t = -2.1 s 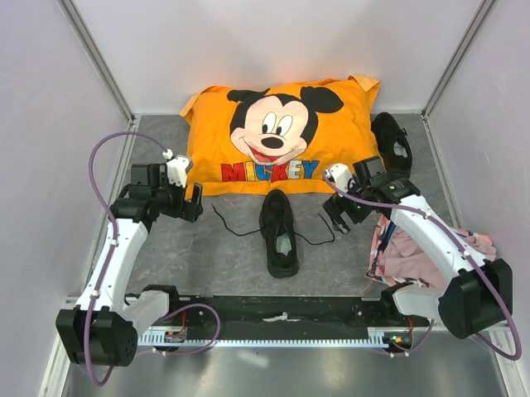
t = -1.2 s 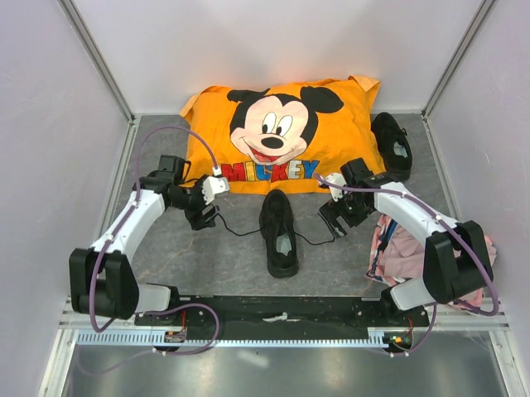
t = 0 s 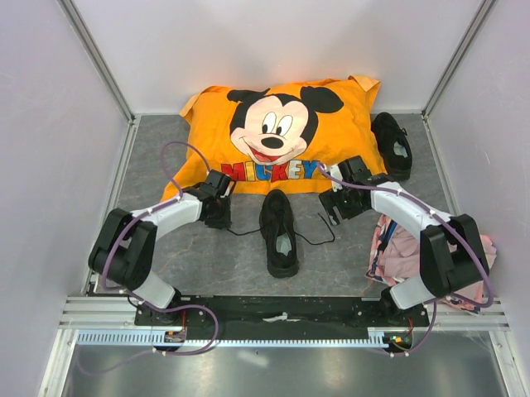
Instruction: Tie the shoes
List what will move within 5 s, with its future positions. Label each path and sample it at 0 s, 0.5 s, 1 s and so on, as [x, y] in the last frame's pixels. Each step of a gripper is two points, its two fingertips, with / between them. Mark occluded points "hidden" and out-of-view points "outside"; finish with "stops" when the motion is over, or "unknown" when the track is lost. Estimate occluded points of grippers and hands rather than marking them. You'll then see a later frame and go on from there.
black shoelace: [276, 227] [276, 227] [279, 226] [275, 215] [267, 210] [254, 226] [256, 231] [258, 222] stops
robot's left gripper: [222, 226]/[228, 226] [226, 221]/[226, 221] [229, 208]/[229, 208] [232, 190]/[232, 190] [237, 215]/[237, 215] [238, 243]/[238, 243] [239, 246]/[239, 246] [260, 198]/[260, 198] [260, 190]/[260, 190] [235, 196]/[243, 199] [224, 219]/[229, 232]
robot's right gripper: [332, 223]/[351, 213] [331, 227]/[347, 219] [330, 226]/[330, 226] [324, 178]/[324, 178] [262, 184]/[262, 184] [215, 214]/[215, 214] [222, 211]/[229, 201] [280, 188]/[288, 176] [270, 232]/[271, 218] [257, 239]/[257, 226] [287, 197]/[293, 187]

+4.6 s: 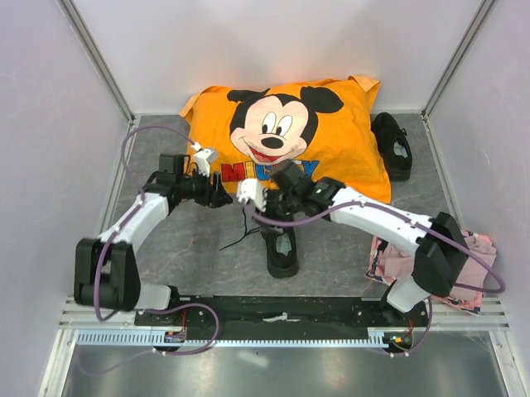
robot's left gripper: [223, 196]/[233, 200] [229, 231]/[233, 245] [235, 238]/[237, 253] [244, 240]/[244, 240] [244, 252]/[244, 252] [263, 235]/[263, 235] [263, 231]/[263, 231] [264, 230]/[264, 230] [264, 228]/[264, 228] [268, 209]/[268, 209] [265, 207]/[265, 207]
robot's right gripper: [262, 228]/[263, 215] [294, 198]/[300, 189] [306, 195]/[313, 189] [309, 197]/[316, 191] [308, 198]/[312, 194] [303, 206]/[306, 203] [275, 233]/[278, 228] [265, 238]/[268, 233] [266, 241]/[266, 241] [265, 252]/[265, 252] [272, 237]/[276, 231]

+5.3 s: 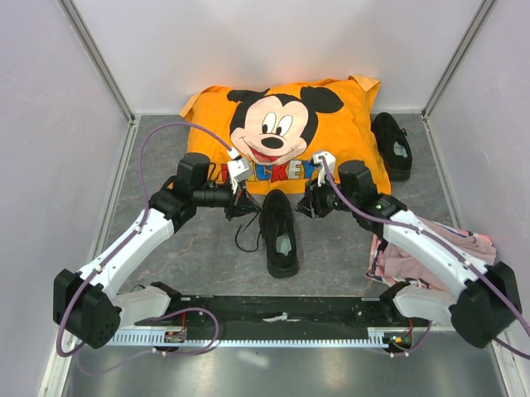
robot's left gripper: [262, 208]/[262, 208] [269, 217]/[269, 217] [271, 219]/[271, 219] [275, 222]/[275, 222] [281, 217]/[281, 217] [287, 215]/[287, 215] [290, 219]/[290, 219] stops
robot's right gripper: [294, 208]/[300, 204] [292, 223]/[298, 220] [285, 221]/[289, 220] [287, 217]/[287, 217] [287, 217]/[287, 217] [286, 217]/[286, 217] [299, 211]/[301, 211] [297, 217]/[299, 218] [290, 214]/[293, 216] stops

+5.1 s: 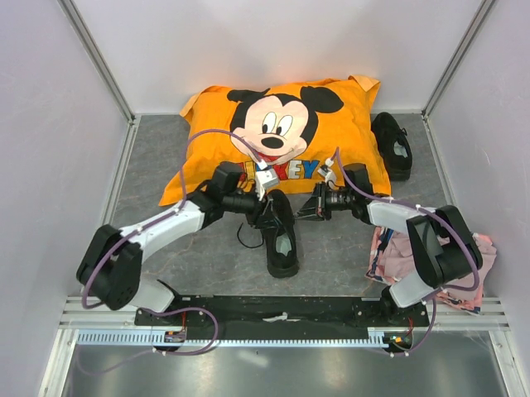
black shoelace: [267, 227] [270, 225] [274, 224] [275, 223] [278, 219] [285, 212] [291, 213] [291, 228] stops
robot's left gripper: [278, 216]/[281, 224] [257, 221]/[261, 236] [264, 236]/[265, 244] [247, 240]/[247, 240] [239, 231]/[239, 231] [307, 237]/[307, 237] [292, 195]/[297, 222] [266, 197]/[266, 224] [276, 204]/[270, 226] [279, 213]/[272, 224] [270, 211]/[268, 213]
robot's right gripper: [293, 217]/[293, 217] [301, 207]/[301, 207] [304, 205]/[304, 205] [313, 205]/[313, 205] [317, 191]/[317, 191] [297, 181]/[297, 181] [292, 179]/[292, 179] [284, 185]/[284, 185] [273, 192]/[273, 192] [268, 197]/[268, 197] [267, 201]/[267, 201]

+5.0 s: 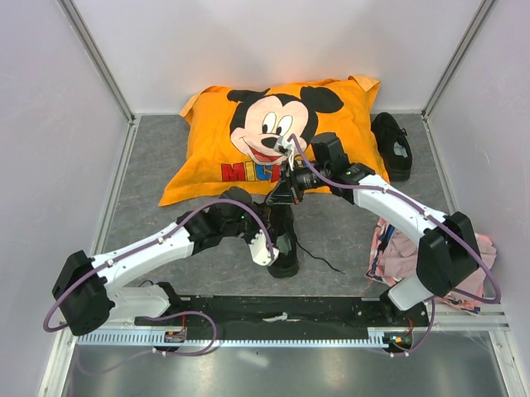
robot's left gripper: [270, 211]/[268, 213] [269, 217]/[269, 217] [268, 219]/[268, 219] [266, 220]/[266, 220] [246, 213]/[246, 213] [227, 215]/[227, 215] [221, 217]/[221, 217] [226, 222]/[227, 230] [226, 209]/[232, 227] [242, 220]/[243, 237] [257, 224]/[257, 233]
robot's right gripper: [267, 201]/[267, 201] [290, 201]/[295, 192] [299, 232]/[303, 223] [293, 230]/[293, 230] [299, 227]/[299, 227] [311, 226]/[311, 226] [311, 228]/[311, 228] [306, 226]/[309, 220] [318, 216]/[329, 192] [319, 236]/[326, 217] [319, 239]/[328, 222]

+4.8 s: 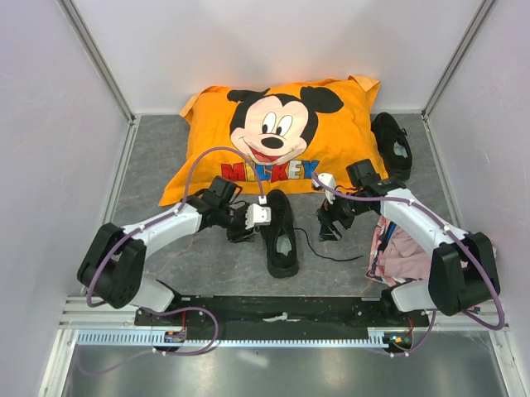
black shoelace: [291, 235] [291, 235] [292, 235] [294, 233] [294, 232] [290, 224] [282, 217] [267, 219] [267, 227] stops
robot's left gripper: [254, 228]/[254, 239] [262, 219]/[263, 227] [263, 225]/[263, 225] [269, 219]/[269, 219] [272, 222]/[272, 222] [273, 222]/[273, 222] [272, 222]/[272, 222] [272, 233]/[272, 233] [271, 235]/[271, 235] [273, 230]/[273, 230] [274, 224]/[274, 224]
robot's right gripper: [319, 238]/[328, 221] [320, 238]/[328, 222] [321, 237]/[330, 221] [318, 240]/[325, 229] [326, 251]/[330, 238] [334, 260]/[334, 260] [310, 193]/[310, 193] [248, 199]/[248, 199] [251, 211]/[256, 200] [283, 224]/[284, 212] [278, 230]/[278, 220]

